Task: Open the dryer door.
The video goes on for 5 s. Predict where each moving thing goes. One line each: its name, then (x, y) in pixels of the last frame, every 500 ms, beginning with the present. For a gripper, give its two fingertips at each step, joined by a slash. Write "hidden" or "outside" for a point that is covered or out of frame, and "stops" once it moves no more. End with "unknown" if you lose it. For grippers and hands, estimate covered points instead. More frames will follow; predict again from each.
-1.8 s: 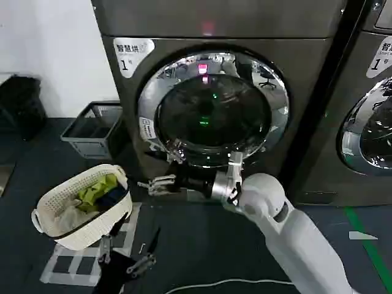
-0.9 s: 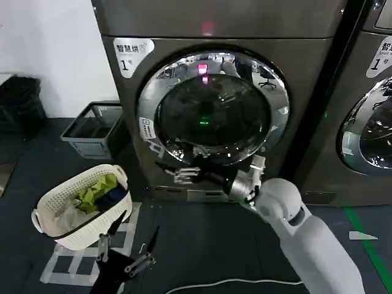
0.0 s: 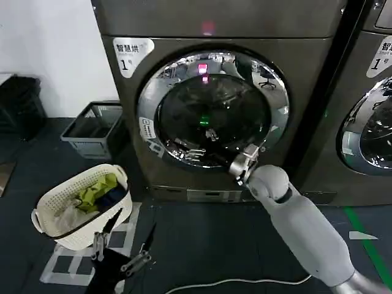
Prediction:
round chrome and glass dryer door: (213, 110) (213, 110) (213, 110) (213, 110) (213, 110) (213, 110) (212, 111) (210, 111) (211, 119) (213, 127) (218, 137)
left gripper: (123, 208)/(156, 223) (122, 208)/(156, 223) (122, 208)/(156, 223) (122, 208)/(155, 223) (121, 207)/(155, 222) (121, 207)/(154, 221) (118, 206)/(152, 221) (115, 205)/(149, 219) (89, 202)/(124, 212) (76, 190)/(107, 211) (84, 178)/(115, 192)
right gripper: (192, 125)/(171, 142) (188, 124)/(167, 141) (182, 124)/(161, 141) (175, 124)/(154, 141) (168, 124)/(147, 140) (161, 124)/(143, 141) (155, 126)/(138, 144) (149, 130)/(134, 151) (152, 140)/(136, 164) (156, 152)/(144, 182) (169, 165)/(163, 203)

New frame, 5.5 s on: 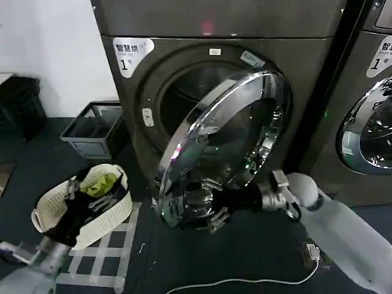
round chrome and glass dryer door: (223, 147) (225, 150) (228, 156) (241, 164) (274, 181) (316, 184) (348, 181) (360, 171) stops
left gripper: (91, 165)/(123, 174) (130, 162)/(158, 179) (165, 154)/(187, 186) (194, 152)/(214, 185) (228, 155)/(255, 181) (270, 154)/(295, 184) (301, 154)/(325, 184) (307, 158)/(330, 184) (285, 164)/(308, 192) (227, 167)/(250, 194) (151, 174)/(176, 190)
right gripper: (183, 178)/(183, 224) (209, 184)/(214, 224) (271, 168)/(260, 203) (356, 197)/(359, 228) outside outside outside outside outside outside outside

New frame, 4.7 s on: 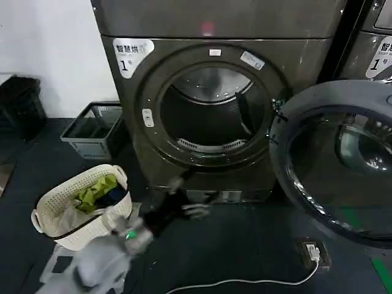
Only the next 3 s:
left gripper: (196, 168)/(221, 192) (121, 178)/(146, 189) (78, 194)/(95, 186) (59, 206)/(76, 199) (44, 207)/(61, 198) (45, 201)/(60, 190) (46, 198)/(62, 188)

